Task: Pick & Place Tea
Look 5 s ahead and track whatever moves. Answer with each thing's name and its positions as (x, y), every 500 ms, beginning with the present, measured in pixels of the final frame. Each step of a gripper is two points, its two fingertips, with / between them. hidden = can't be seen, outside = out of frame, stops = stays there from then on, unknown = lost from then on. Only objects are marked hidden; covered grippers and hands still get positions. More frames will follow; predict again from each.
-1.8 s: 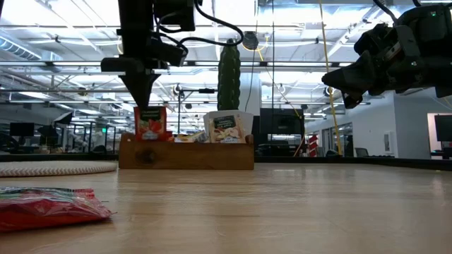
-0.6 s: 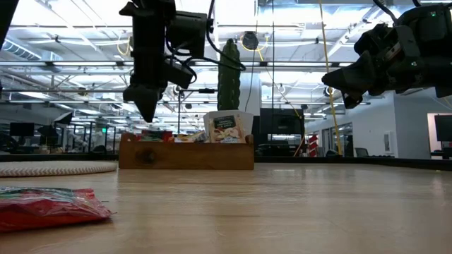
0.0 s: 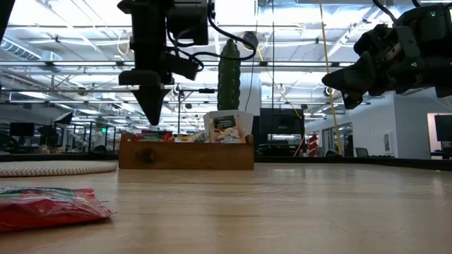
robot's left gripper: (153, 127)/(153, 127) (144, 151)/(144, 151) (140, 169)/(140, 169) (147, 159)/(147, 159) (152, 148)/(152, 149) (155, 134)/(155, 135) (130, 83)/(130, 77) (83, 146)/(74, 114) (46, 198)/(40, 169) (13, 205)/outside outside

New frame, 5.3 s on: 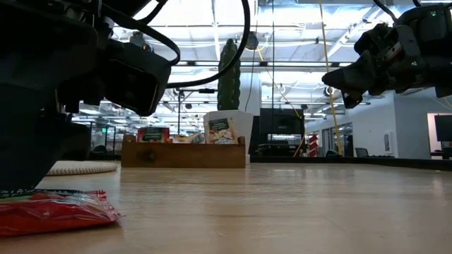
red tea packet: (52, 212) (54, 214) (102, 173) (151, 99) (155, 91) (154, 102) (152, 116) (149, 128) (146, 126) (148, 123) (156, 113)
robot's left gripper: (7, 207)/outside outside (49, 210)/(48, 210) (149, 63)/(149, 63) (151, 78)/(151, 78) (154, 86)/(154, 86) (142, 106)/(142, 106) (139, 121)/(139, 121) (131, 119)/(131, 119) (130, 119)/(130, 119) (135, 105)/(135, 105)

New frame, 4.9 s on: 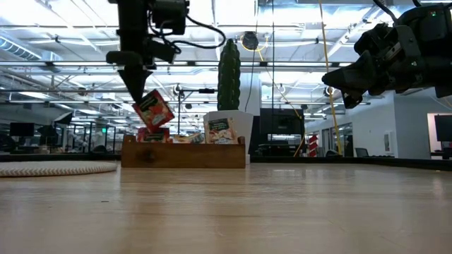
red tea packet: (153, 111) (165, 122) (163, 122) (152, 126) (145, 124) (144, 124) (151, 140) (153, 145) stops
robot's left gripper: (137, 105)/(137, 105) (150, 109)/(150, 109) (150, 106)/(150, 106) (136, 112)/(136, 112) (124, 113)/(124, 113) (122, 114)/(122, 114) (126, 112)/(123, 114) (155, 90)/(155, 91) (152, 135)/(152, 135) (150, 144)/(150, 144) (143, 165)/(143, 165)

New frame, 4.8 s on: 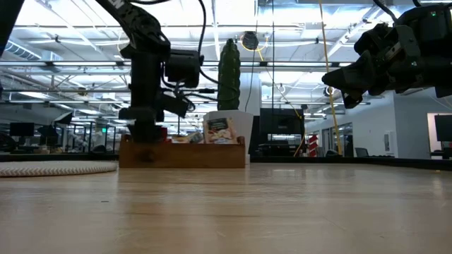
red tea packet: hidden hidden hidden hidden hidden hidden (5, 194) (16, 190) (22, 183) (18, 157) (109, 54)
robot's left gripper: (146, 161)/(146, 161) (148, 149)/(148, 150) (137, 122)/(137, 122) (38, 91)/(36, 48) outside outside outside outside outside outside (95, 42)/(95, 42)

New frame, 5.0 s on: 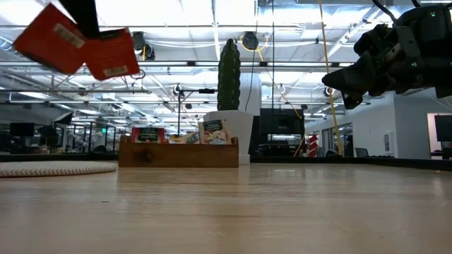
red tea packet: (109, 54) (153, 119) (161, 164) (155, 170) stops
red tea packet: (56, 41) (108, 116) (118, 167) (120, 169) (119, 169) (119, 169) (119, 169) (118, 169) (114, 169) (104, 169) (97, 168)
robot's left gripper: (95, 42)/(95, 42) (154, 90)/(154, 90) (149, 170)/(149, 170) (151, 169)/(151, 172) (168, 151)/(164, 159) (172, 165)/(164, 181) (167, 169)/(159, 186) (154, 165)/(146, 182) (158, 171)/(155, 179) (160, 158)/(160, 158) (119, 128)/(117, 129)

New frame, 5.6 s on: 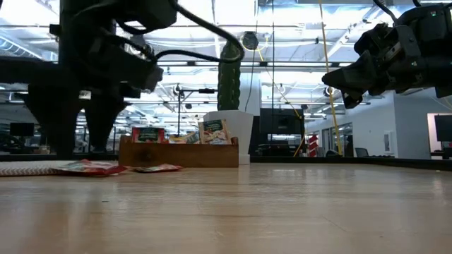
red tea packet: (148, 145) (155, 145) (162, 145) (164, 145) (164, 145) (162, 145) stops
red tea packet: (148, 145) (155, 145) (162, 145) (164, 145) (164, 145) (162, 145) stops
red tea packet: (90, 168) (91, 163) (93, 158) (127, 108) (162, 105) (165, 128) (162, 139) (160, 139) (160, 139) (162, 141) (162, 141)
wooden tea box: (179, 153) (187, 153) (195, 153) stops
round woven mat: (51, 169) (59, 168) (67, 167) stops
robot's left gripper: (92, 150)/(60, 158) (86, 179)/(57, 190) (78, 175)/(77, 176) (114, 98)/(113, 99) (165, 94)/(164, 94) (159, 125)/(159, 126) (155, 134)/(152, 136) (164, 117)/(153, 127) (154, 111)/(139, 123) (146, 106)/(145, 113) (171, 131)/(171, 131)

